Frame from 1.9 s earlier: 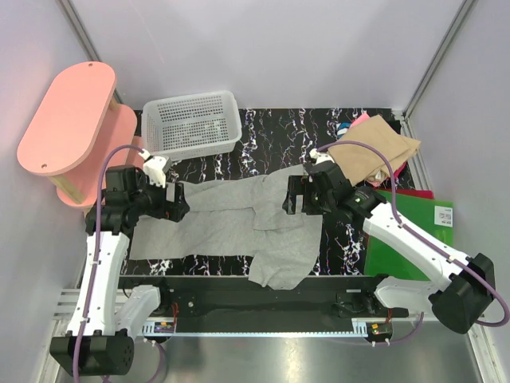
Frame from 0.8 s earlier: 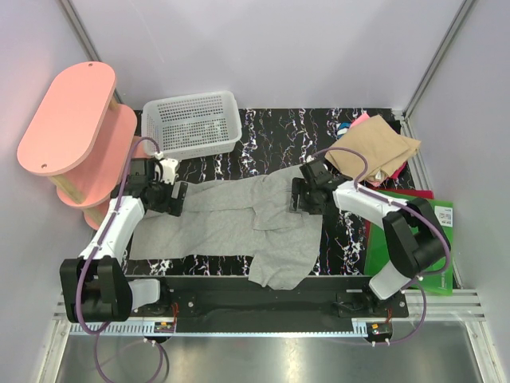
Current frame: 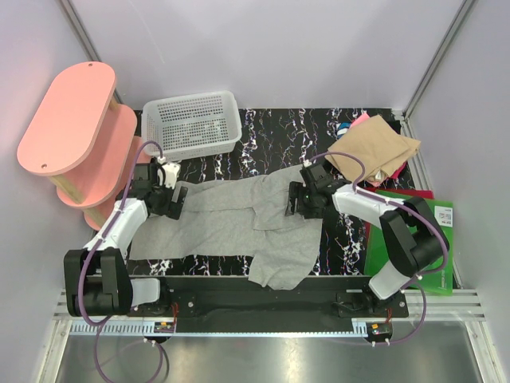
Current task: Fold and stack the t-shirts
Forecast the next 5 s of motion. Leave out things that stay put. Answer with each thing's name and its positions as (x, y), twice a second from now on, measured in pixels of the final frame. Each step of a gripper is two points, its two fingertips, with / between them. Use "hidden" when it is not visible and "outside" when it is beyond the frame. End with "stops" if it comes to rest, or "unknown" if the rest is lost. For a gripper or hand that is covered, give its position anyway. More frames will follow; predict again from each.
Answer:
grey t-shirt: (242, 225) (242, 225) (243, 225) (249, 223) (254, 222) stops
robot's left gripper: (153, 205)/(178, 212) (152, 205)/(177, 212) (151, 204)/(176, 211) (148, 207)/(173, 215) (150, 202)/(174, 209) (159, 206)/(176, 211) (160, 207)/(176, 211) (165, 208)/(172, 210) (157, 207)/(173, 212) stops
robot's right gripper: (287, 214)/(304, 216) (289, 215)/(303, 217) (293, 218)/(295, 218) (307, 206)/(307, 206) (337, 200)/(337, 200) stops

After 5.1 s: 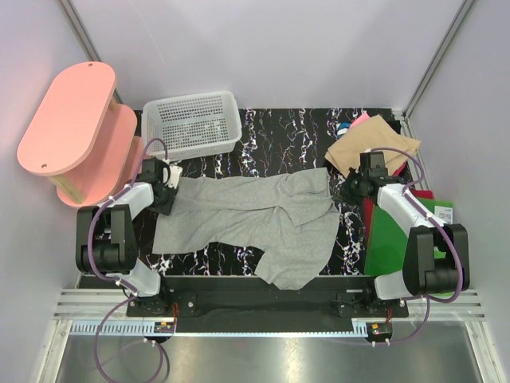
grey t-shirt: (257, 221) (255, 221) (254, 221) (253, 221) (252, 218) (267, 279) (264, 274) (251, 277) (245, 280) stops
robot's left gripper: (161, 211)/(167, 213) (163, 211)/(163, 211) (159, 203)/(161, 203) (158, 194)/(158, 194) (125, 161)/(125, 161) (85, 215)/(85, 215) (133, 197)/(133, 197) (155, 188)/(155, 188) (155, 194)/(155, 194) (153, 192)/(153, 192) (154, 197)/(154, 197)
robot's right gripper: (334, 198)/(334, 198) (334, 197)/(334, 197) (336, 197)/(336, 197) (338, 193)/(338, 193) (383, 172)/(383, 172) (460, 289)/(460, 289) (381, 139)/(381, 139) (348, 128)/(348, 128) (286, 206)/(295, 206) (286, 209)/(297, 210) (288, 190)/(298, 192)

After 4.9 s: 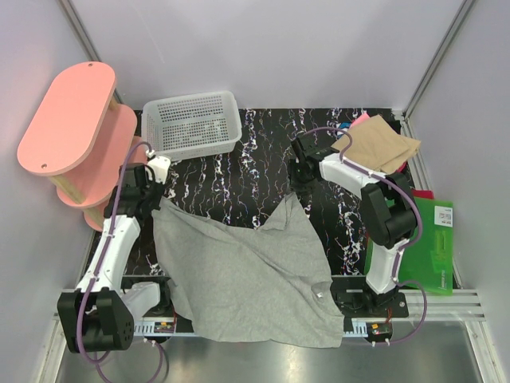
grey t-shirt: (245, 280) (245, 280) (245, 280) (249, 275) (248, 273) (248, 273) (248, 273) (248, 270) (243, 236) (243, 226) (258, 240)
robot's left gripper: (154, 195)/(154, 195) (155, 197)/(155, 197) (155, 197)/(155, 197) (155, 197)/(155, 197) (154, 197)/(154, 197) (156, 198)/(156, 198) (156, 198)/(156, 198) (155, 198)/(155, 198) (136, 167)/(136, 167) (112, 171)/(112, 171) (97, 201)/(97, 201)
robot's right gripper: (288, 193)/(298, 194) (288, 194)/(297, 196) (289, 196)/(292, 196) (294, 184)/(294, 184) (301, 205)/(301, 205) (290, 229)/(311, 231) (289, 227)/(306, 229) (296, 224)/(296, 224) (320, 145)/(320, 145) (359, 160)/(359, 160) (415, 193)/(415, 193)

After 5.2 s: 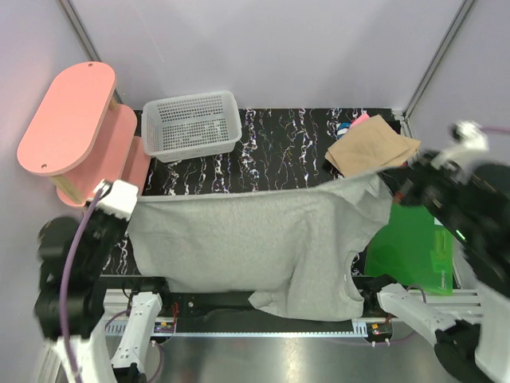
grey t-shirt: (262, 244) (244, 220) (242, 219) (243, 229) (245, 234) (245, 234) (245, 234) (247, 229) (255, 222) (258, 219) (258, 219)
robot's left gripper: (122, 195)/(122, 195) (146, 176)/(146, 176) (144, 167)/(144, 167) (143, 185)/(143, 185) (146, 207)/(146, 207) (144, 205)/(165, 218) (173, 199)/(188, 209) (172, 213)/(185, 220) (175, 188)/(186, 193) (174, 192)/(185, 198) (171, 218)/(181, 225)
robot's right gripper: (381, 168)/(381, 168) (333, 147)/(333, 147) (329, 155)/(329, 155) (334, 188)/(334, 188) (328, 224)/(330, 225) (315, 186)/(323, 190) (304, 194)/(310, 197) (305, 190)/(310, 193) (320, 186)/(323, 189) (314, 175)/(325, 180) (287, 224)/(298, 221)

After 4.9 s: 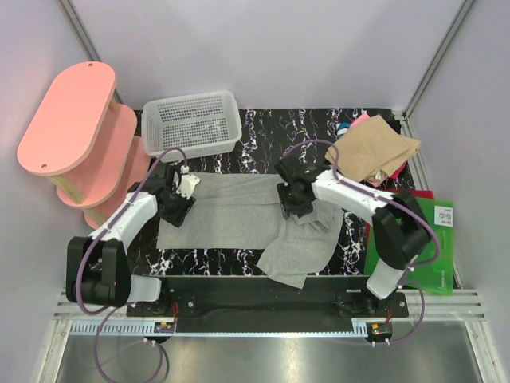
robot's left gripper: (171, 217)/(181, 223) (170, 215)/(180, 221) (166, 220)/(176, 226) (166, 222)/(175, 228) (166, 223)/(175, 229) (165, 224)/(175, 230) (165, 224)/(174, 231) (161, 217)/(169, 222) (150, 219)/(165, 229) (155, 231)/(169, 240) (155, 228)/(169, 237)
robot's right gripper: (286, 217)/(298, 215) (292, 222)/(299, 220) (296, 222)/(296, 222) (285, 211)/(285, 211) (278, 224)/(293, 221) (308, 180)/(318, 182) (309, 189)/(317, 192) (314, 190)/(325, 193) (295, 231)/(310, 231) (300, 272)/(316, 274) (304, 279)/(321, 282)

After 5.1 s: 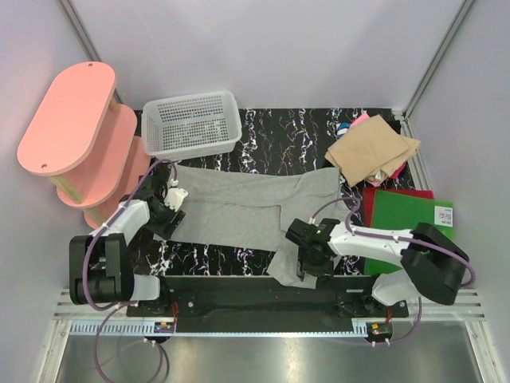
grey t-shirt: (262, 217) (261, 217) (260, 215) (257, 222) (257, 218) (256, 212) stops
robot's left gripper: (155, 227)/(169, 237) (158, 230)/(165, 235) (162, 233)/(162, 233) (159, 232)/(159, 232) (162, 217)/(162, 217) (165, 212)/(165, 212) (168, 199)/(169, 200) (153, 188)/(169, 198) (178, 204)/(190, 217) (175, 208)/(187, 219) (174, 207)/(186, 219)
robot's right gripper: (303, 279)/(320, 281) (305, 278)/(309, 279) (310, 268)/(310, 268) (318, 275)/(318, 275) (312, 259)/(312, 259) (317, 233)/(317, 233) (313, 221)/(313, 221) (310, 210)/(310, 210) (305, 193)/(323, 197) (309, 198)/(329, 201) (290, 221)/(308, 221)

